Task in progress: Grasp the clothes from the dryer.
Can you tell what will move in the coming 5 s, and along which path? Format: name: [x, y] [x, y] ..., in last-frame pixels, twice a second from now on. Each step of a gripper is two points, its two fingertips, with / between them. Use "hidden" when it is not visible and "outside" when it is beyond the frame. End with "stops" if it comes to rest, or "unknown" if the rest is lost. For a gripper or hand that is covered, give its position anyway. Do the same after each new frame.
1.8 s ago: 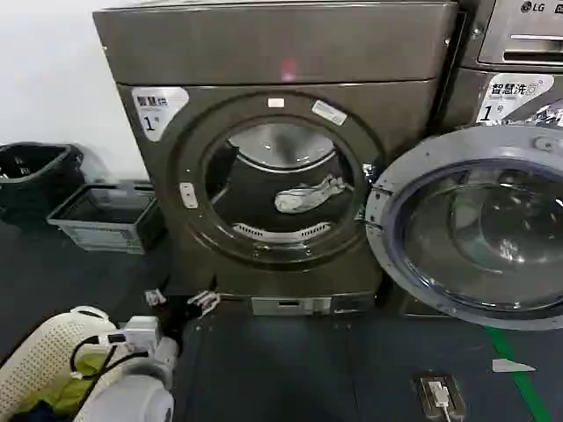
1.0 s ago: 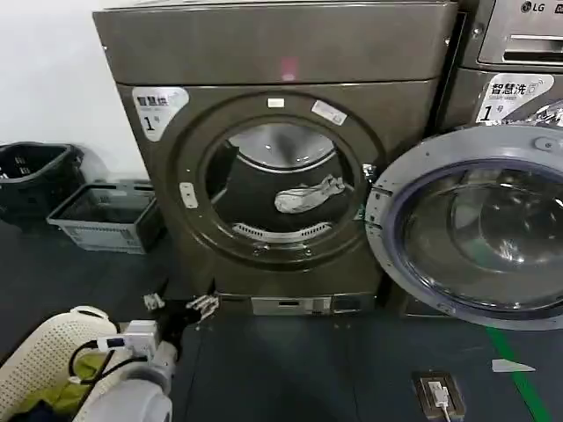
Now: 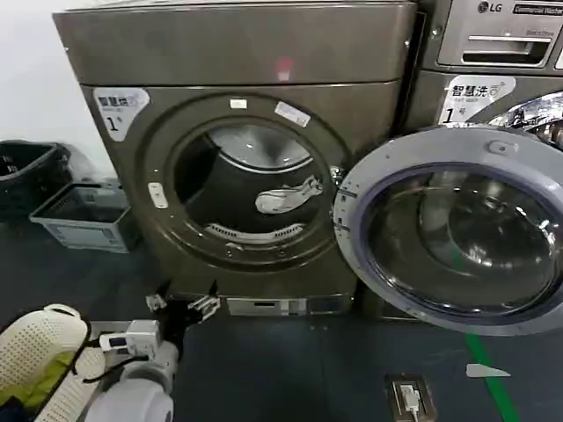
light gray cloth: [288, 197] [274, 198] [273, 198] [273, 203] [271, 210] [269, 219] [267, 229] [265, 240] [263, 254] [262, 262] [261, 265]
black two-finger gripper: [171, 280]/[216, 280] [171, 279]/[216, 280] [172, 280]/[216, 281] [172, 280]/[216, 283] [173, 280]/[217, 283] [173, 281]/[217, 283] [173, 282]/[217, 284] [174, 284]/[218, 286] [175, 285]/[219, 287] [182, 274]/[224, 276] [194, 256]/[232, 258]

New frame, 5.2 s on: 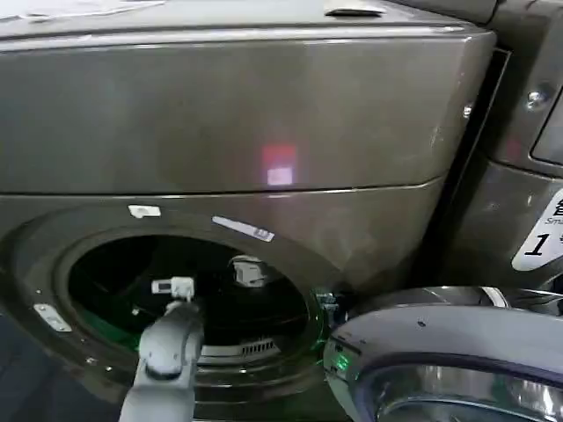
light gray cloth: [260, 266] [260, 266] [260, 266] [260, 266] [260, 266] [260, 266] [260, 266] [260, 266] [257, 259] [244, 242] hidden
black two-finger gripper: [199, 249]/[236, 251] [204, 236]/[239, 239] [208, 227]/[241, 230] [213, 236]/[243, 241] [218, 244]/[246, 251] [223, 251]/[247, 262] [228, 258]/[248, 273] [234, 264]/[249, 278] [241, 264]/[247, 270] [235, 240]/[242, 245] [226, 214]/[233, 218]

